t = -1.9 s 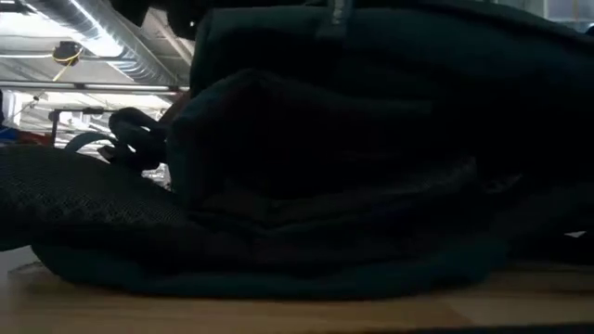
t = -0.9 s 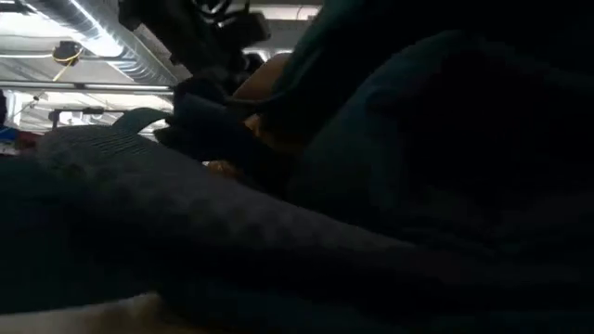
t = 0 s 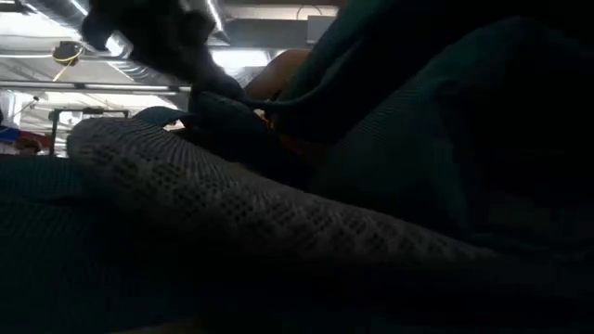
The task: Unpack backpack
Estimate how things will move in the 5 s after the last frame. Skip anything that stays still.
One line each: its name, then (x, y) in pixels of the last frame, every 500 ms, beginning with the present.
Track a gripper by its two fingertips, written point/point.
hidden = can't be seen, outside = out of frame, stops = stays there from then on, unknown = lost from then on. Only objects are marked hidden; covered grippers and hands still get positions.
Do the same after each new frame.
dark green backpack: (390, 187) (390, 187) (386, 187) (384, 187) (375, 182) (373, 169) (367, 170) (363, 173) (365, 174) (360, 176) (345, 180)
left gripper: (262, 139)/(277, 128) (227, 153)/(246, 139) (252, 161)/(267, 148) (259, 154)/(272, 142) (257, 152)/(270, 141) (242, 161)/(257, 149) (233, 167)/(250, 153) (228, 173)/(246, 159) (222, 176)/(244, 163) (217, 169)/(241, 156) (211, 159)/(233, 145)

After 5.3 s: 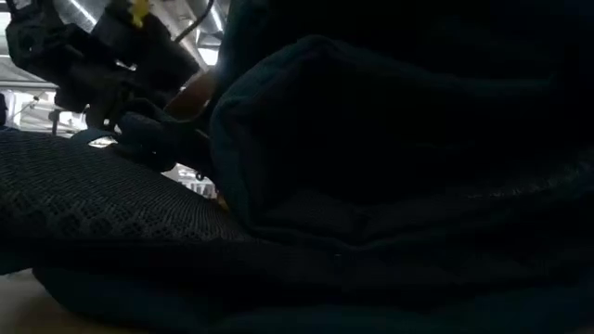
dark green backpack: (344, 181) (343, 181) (343, 181) (341, 181) (342, 181) (342, 181) (342, 181) (347, 182) (351, 183) (353, 184) (358, 185)
left gripper: (206, 167)/(229, 151) (199, 177)/(224, 164) (196, 178)/(222, 166) (192, 188)/(222, 171) (190, 197)/(213, 186) (202, 182)/(224, 168) (222, 162)/(241, 147) (219, 160)/(236, 148) (212, 165)/(228, 154) (214, 167)/(231, 156) (225, 160)/(241, 149)

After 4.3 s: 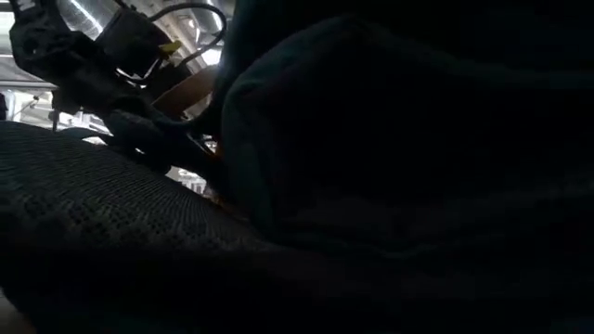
dark green backpack: (351, 183) (356, 185) (361, 186) (367, 188) (367, 188) (367, 188) (367, 188) (369, 188) (371, 188) stops
left gripper: (210, 170)/(226, 159) (221, 163)/(237, 152) (232, 156)/(247, 145) (243, 148)/(257, 138) (246, 148)/(260, 138) (252, 137)/(265, 126) (254, 115)/(266, 103) (245, 109)/(259, 95) (232, 109)/(249, 93) (223, 112)/(241, 94) (215, 117)/(235, 98)

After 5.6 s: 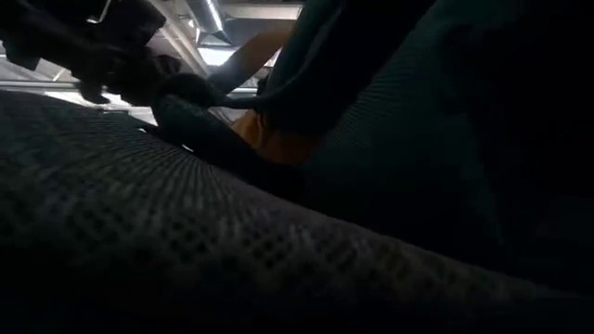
left gripper: (206, 122)/(227, 102) (181, 144)/(204, 125) (195, 161)/(213, 147) (198, 161)/(215, 148) (200, 164)/(217, 152) (203, 164)/(221, 153) (206, 150)/(224, 138) (206, 133)/(224, 119) (207, 127)/(225, 113) (204, 134)/(222, 120) (196, 145)/(215, 130)

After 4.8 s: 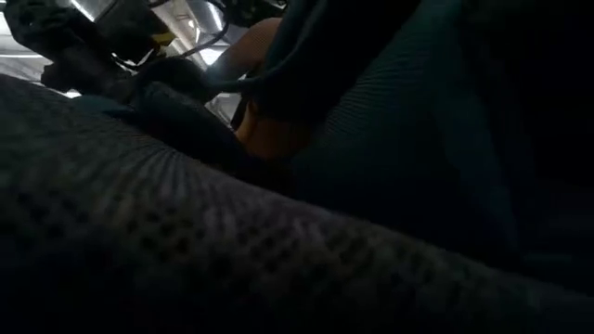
left gripper: (200, 142)/(218, 127) (200, 140)/(219, 125) (206, 128)/(227, 111) (213, 113)/(236, 95) (210, 114)/(234, 95) (208, 117)/(232, 99) (205, 122)/(230, 102) stops

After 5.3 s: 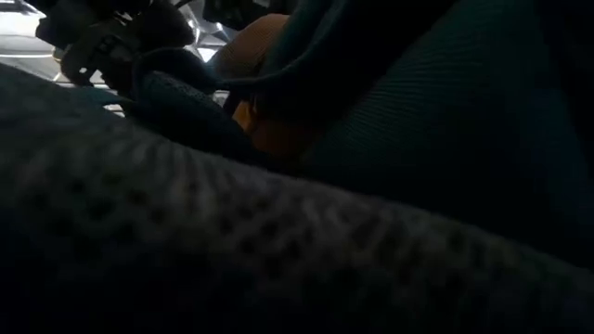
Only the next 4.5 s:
left gripper: (199, 122)/(225, 102) (204, 118)/(229, 99) (209, 115)/(233, 96) (216, 110)/(238, 92) (204, 123)/(228, 103) (187, 134)/(215, 113) (186, 145)/(214, 124) (193, 141)/(219, 122) (200, 125)/(225, 105) (197, 105)/(223, 86)

